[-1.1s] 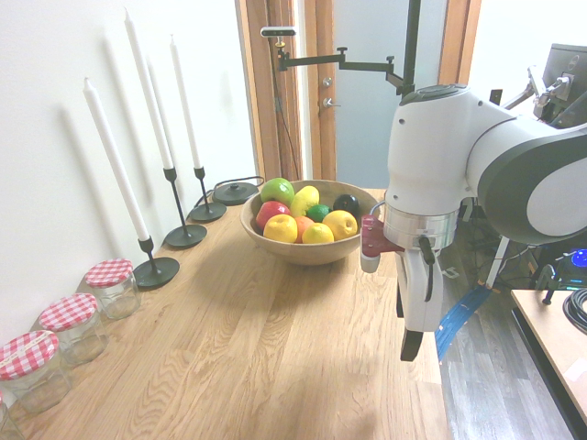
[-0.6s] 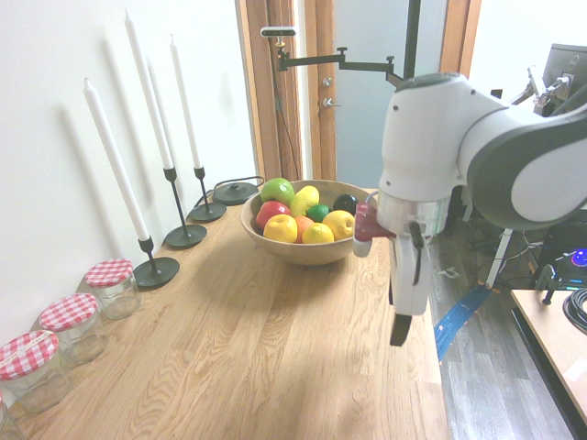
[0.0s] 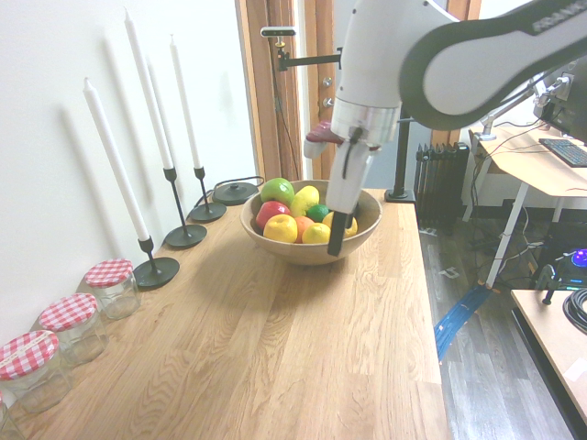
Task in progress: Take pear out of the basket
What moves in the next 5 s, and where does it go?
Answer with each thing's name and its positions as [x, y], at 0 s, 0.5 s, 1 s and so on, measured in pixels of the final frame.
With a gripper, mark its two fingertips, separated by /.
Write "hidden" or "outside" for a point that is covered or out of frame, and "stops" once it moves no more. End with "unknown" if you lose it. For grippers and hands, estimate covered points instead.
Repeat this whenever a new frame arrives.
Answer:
round yellow fruit: [281, 230] [281, 230] [281, 231] [287, 233] [288, 233] [288, 232] [289, 228] [290, 225] [278, 232] [263, 240] [263, 279]
red apple: [272, 217] [272, 217] [272, 217] [276, 218] [276, 218] [276, 218] [277, 218] [277, 217] [281, 223] [286, 230] [287, 231]
green apple: [277, 193] [277, 193] [277, 193] [278, 195] [279, 195] [279, 195] [279, 195] [280, 195] [279, 200] [277, 205] [277, 206]
green lime: [318, 214] [318, 214] [318, 214] [324, 210] [326, 210] [326, 209] stops
orange fruit: [302, 229] [302, 229] [302, 229] [308, 227] [309, 226] stops
gripper: [343, 223]/[332, 246] [318, 192]/[300, 209] [304, 200]/[285, 215] [295, 215]/[276, 232] [296, 218]/[276, 233] [295, 218]/[276, 233] [300, 224]/[283, 237] [297, 222]/[284, 232] [283, 171]/[270, 179] [261, 204]/[248, 220] [258, 265]/[246, 287]

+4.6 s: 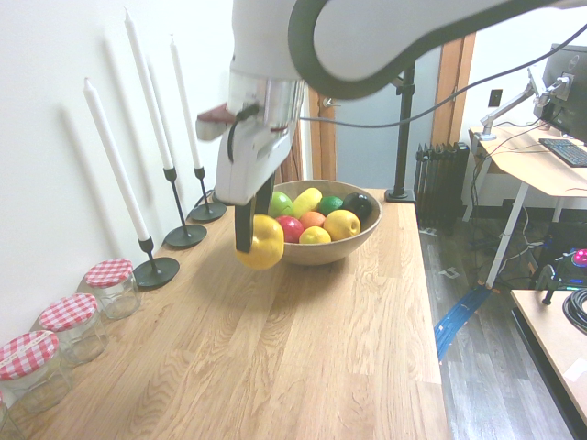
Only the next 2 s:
round yellow fruit: [260, 242] [264, 288] [269, 312] [273, 320] [277, 323]
gripper: [260, 220]/[247, 238] [260, 272]/[247, 294] [270, 298]/[258, 321] [272, 299]/[260, 322] [279, 298]/[265, 325]

